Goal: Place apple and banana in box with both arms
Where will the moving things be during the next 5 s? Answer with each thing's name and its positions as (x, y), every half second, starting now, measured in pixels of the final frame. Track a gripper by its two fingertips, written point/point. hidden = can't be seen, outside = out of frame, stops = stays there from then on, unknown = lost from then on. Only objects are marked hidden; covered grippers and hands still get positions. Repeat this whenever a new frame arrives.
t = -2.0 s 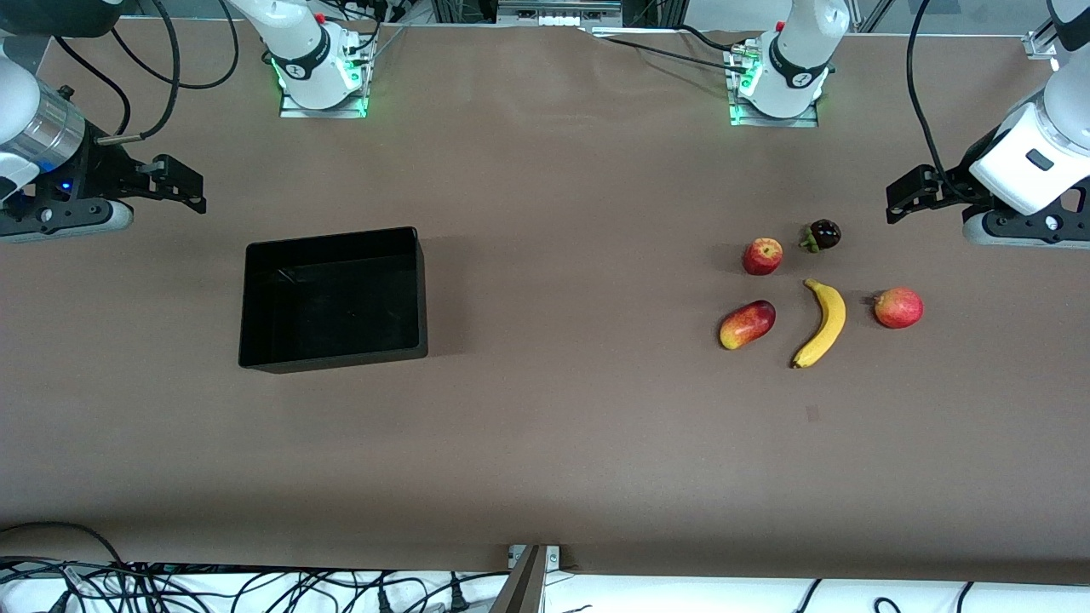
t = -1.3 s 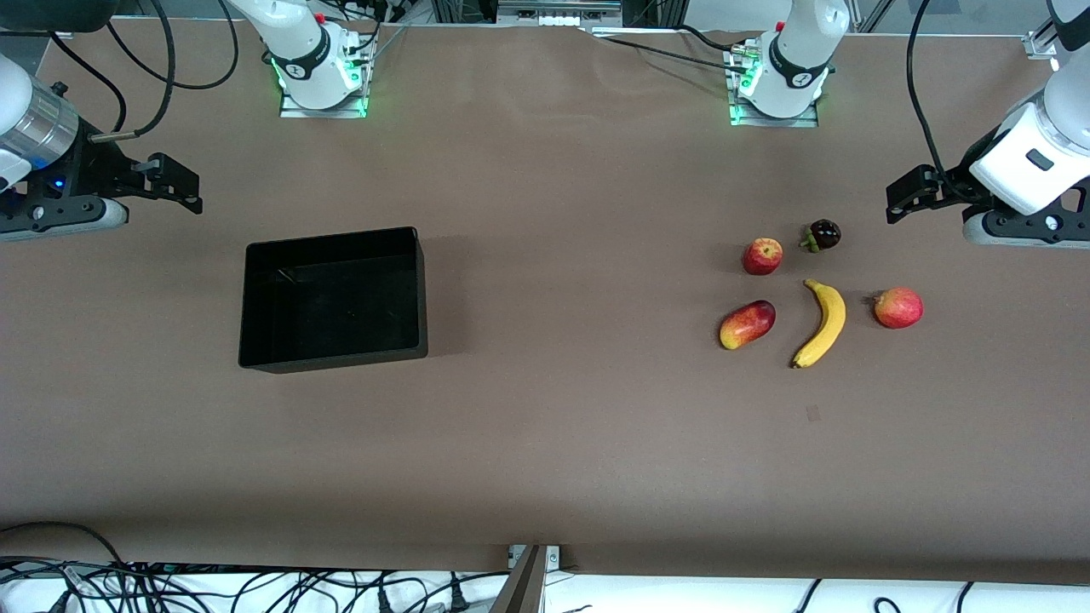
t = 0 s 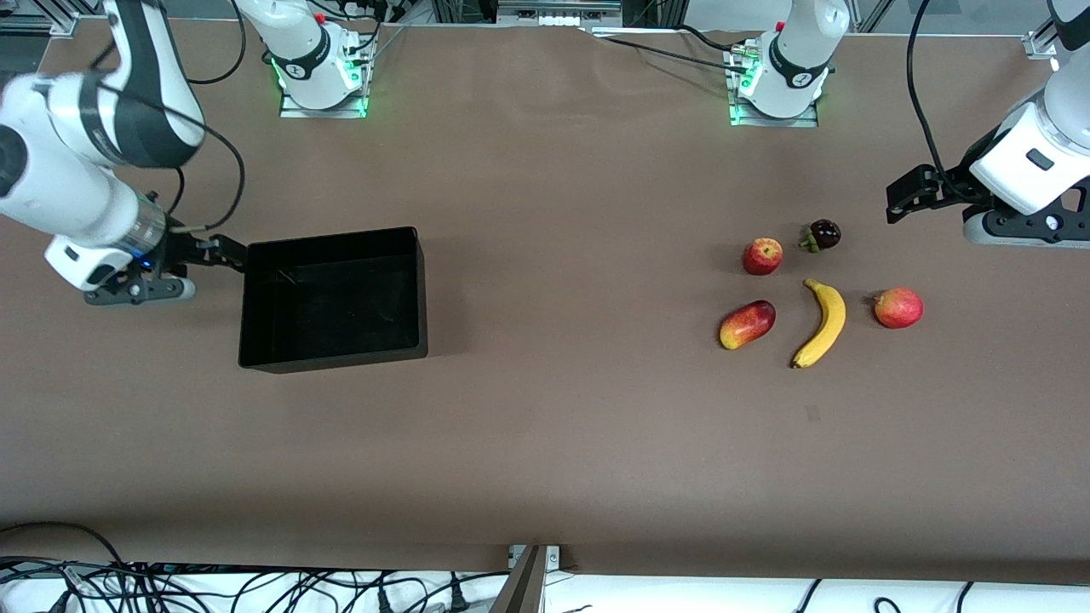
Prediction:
black box: (334, 300) (334, 300) (334, 300) (365, 301) (406, 303) (446, 304) (502, 297) (560, 288) (619, 279) stops
robot's left gripper: (890, 218)/(960, 220) (890, 217)/(960, 219) (890, 216)/(959, 219) (890, 216)/(959, 218) (890, 216)/(960, 218) (892, 216)/(961, 218) (894, 216)/(963, 218) (894, 216)/(963, 218) (888, 219)/(956, 221) (804, 227)/(860, 232) (759, 255)/(806, 262)
robot's right gripper: (187, 273)/(241, 268) (215, 293)/(261, 291) (223, 301)/(265, 299) (246, 301)/(254, 301) (253, 302)/(254, 302) (338, 302)/(340, 301) (496, 267)/(497, 267) (530, 274)/(531, 274) (538, 275)/(540, 275) (523, 287)/(545, 287) (421, 307)/(475, 312)

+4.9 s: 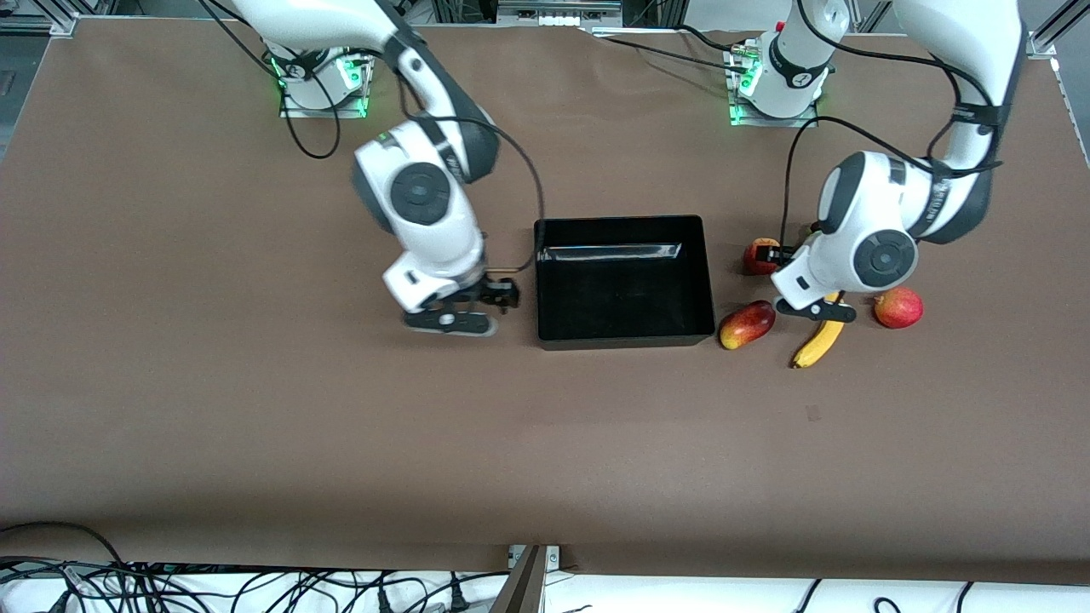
red apple: (763, 255) (763, 255) hidden hidden hidden hidden (654, 257) stops
robot's left gripper: (767, 256)/(814, 262) (747, 253)/(792, 260) (747, 251)/(777, 256) (754, 244)/(786, 250) (661, 229)/(695, 235) (635, 254)/(666, 258) (641, 254)/(688, 258) (789, 284)/(843, 295) (811, 329)/(853, 352) (812, 325)/(829, 336) (824, 329)/(838, 339)
robot's right gripper: (451, 303)/(501, 308) (339, 291)/(398, 292) (230, 240)/(292, 238) (156, 221)/(217, 216) (144, 222)/(208, 217) (134, 224)/(202, 219) (132, 228)/(201, 222) (127, 234)/(197, 229) stops

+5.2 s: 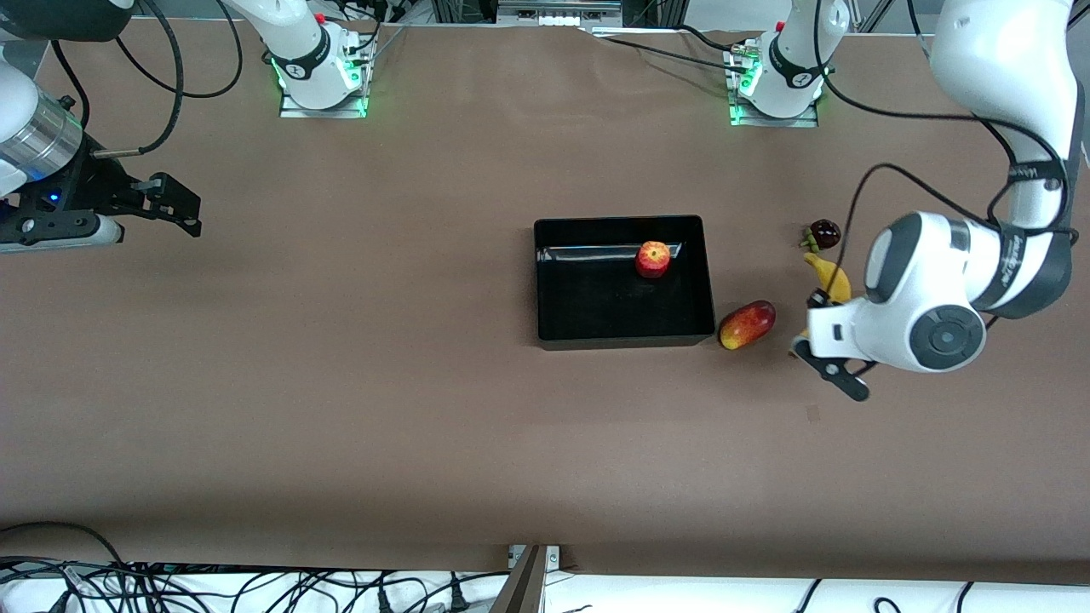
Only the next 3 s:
yellow banana: (826, 305) (668, 275) (607, 271) (598, 276) stops
robot's left gripper: (816, 312)/(831, 324) (656, 266)/(673, 272) (598, 281)/(614, 285) (593, 279)/(614, 284) (653, 285)/(708, 292) (799, 257)/(865, 262) (902, 262)/(973, 266)

